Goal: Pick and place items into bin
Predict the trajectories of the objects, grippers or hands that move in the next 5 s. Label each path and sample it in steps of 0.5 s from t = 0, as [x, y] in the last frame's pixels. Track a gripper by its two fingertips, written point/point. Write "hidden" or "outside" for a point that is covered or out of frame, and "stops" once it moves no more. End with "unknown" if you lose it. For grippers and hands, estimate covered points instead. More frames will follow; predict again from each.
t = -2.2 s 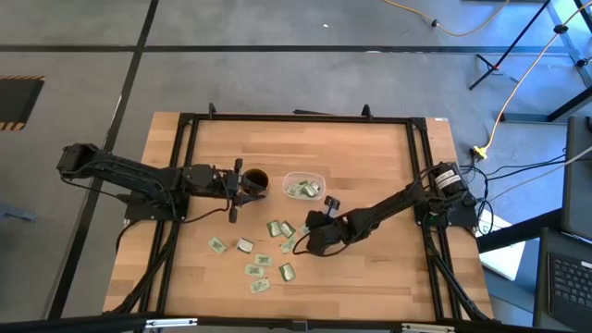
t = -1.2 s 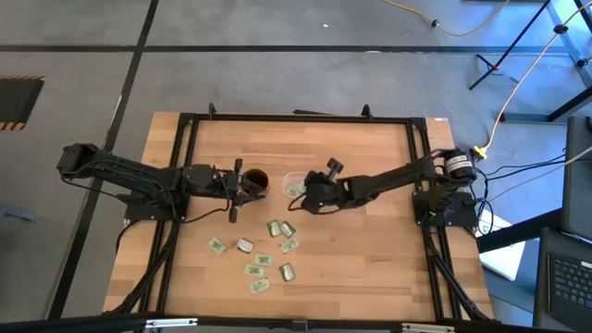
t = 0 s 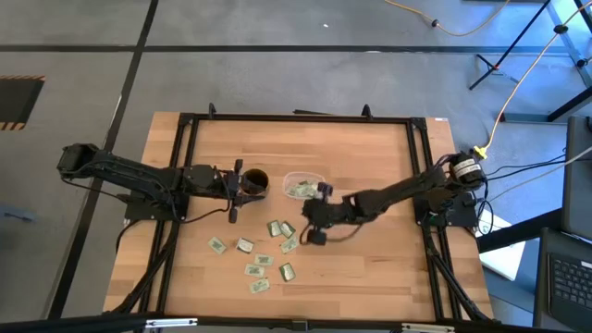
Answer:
green tea packet: [287, 228] [287, 228] [287, 228] [287, 228] [287, 228] [287, 228] [286, 229] [285, 228] [288, 219] [295, 199] [301, 183]
robot's right gripper: [302, 212]/[303, 208] [292, 227]/[292, 222] [290, 235]/[291, 231] [290, 235]/[291, 231] [290, 237]/[291, 228] [292, 235]/[293, 227] [291, 234]/[292, 227] [292, 233]/[293, 229] [294, 231]/[294, 230] [305, 190]/[305, 189] [306, 189]/[307, 187]

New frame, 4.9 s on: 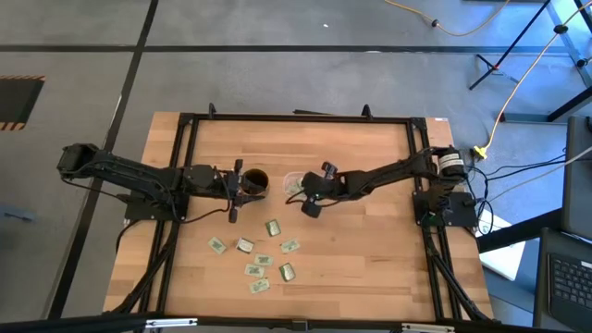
pale green tea packet: [290, 246] [290, 246] [290, 246] [290, 246] [290, 247] [291, 247] [294, 220] [299, 192] [300, 185] stops
robot's right gripper: [307, 188]/[307, 187] [303, 191]/[307, 183] [298, 239]/[297, 229] [296, 251]/[295, 244] [297, 250]/[296, 245] [297, 247]/[297, 247] [298, 226]/[298, 226] [303, 190]/[304, 190] [306, 189]/[307, 187] [286, 216]/[286, 209] [277, 231]/[277, 226]

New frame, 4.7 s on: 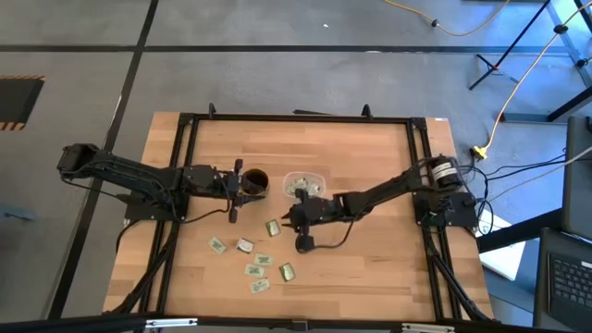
pale green tea packet: [216, 245] [216, 245] hidden hidden hidden hidden hidden hidden [298, 188] stops
robot's left gripper: [266, 191]/[265, 196] [266, 193]/[265, 198] [256, 230]/[254, 237] [226, 245]/[225, 252] [222, 244]/[221, 249] [222, 247]/[222, 248] [256, 237]/[256, 238] [301, 192]/[301, 192] [300, 186]/[300, 187] [302, 189]/[301, 195] [261, 230]/[260, 234]
robot's right gripper: [281, 224]/[281, 218] [279, 232]/[279, 227] [302, 232]/[301, 227] [319, 223]/[318, 217] stops

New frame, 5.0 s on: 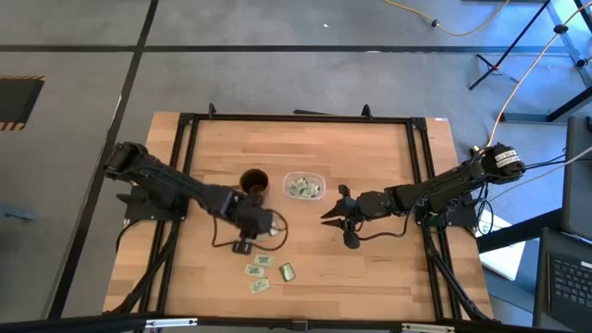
robot's left gripper: [261, 230]/[260, 234] [243, 238]/[243, 243] [240, 240]/[241, 245] [239, 240]/[239, 244] [240, 240]/[240, 243] [240, 238]/[240, 238] [241, 237]/[241, 237] [245, 233]/[245, 234] [243, 235]/[243, 237] stops
robot's right gripper: [322, 224]/[321, 219] [322, 224]/[321, 219] [322, 224]/[321, 219] [323, 192]/[324, 188] [325, 180]/[328, 176] stops

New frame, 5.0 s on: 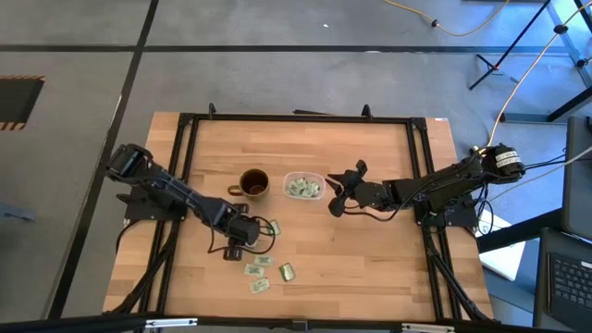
white and green tea packet: [250, 241] [254, 236] [273, 216] [296, 189] [299, 187] [298, 187] [298, 187] [297, 188] [297, 188] [297, 188] hidden
robot's left gripper: [246, 237]/[246, 240] [246, 239]/[246, 239] [276, 212]/[276, 212] [295, 181]/[295, 181] [294, 184]/[294, 185] [296, 184]/[296, 187] [273, 224]/[272, 227] [279, 226]/[277, 231] [279, 231]/[278, 234] [278, 232]/[278, 232] [302, 204]/[302, 205]

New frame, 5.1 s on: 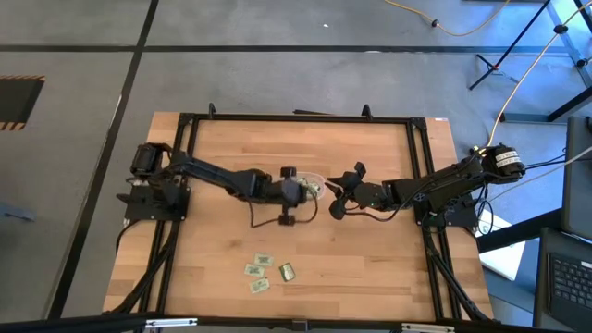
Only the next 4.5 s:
robot's left gripper: [304, 197]/[304, 197] [305, 186]/[305, 187] [303, 196]/[303, 198] [278, 244]/[277, 247] [273, 257]/[271, 261] [271, 261]/[269, 264] [269, 261]/[269, 261] [271, 257]/[271, 257] [274, 250]/[273, 251] [266, 253]/[264, 257]

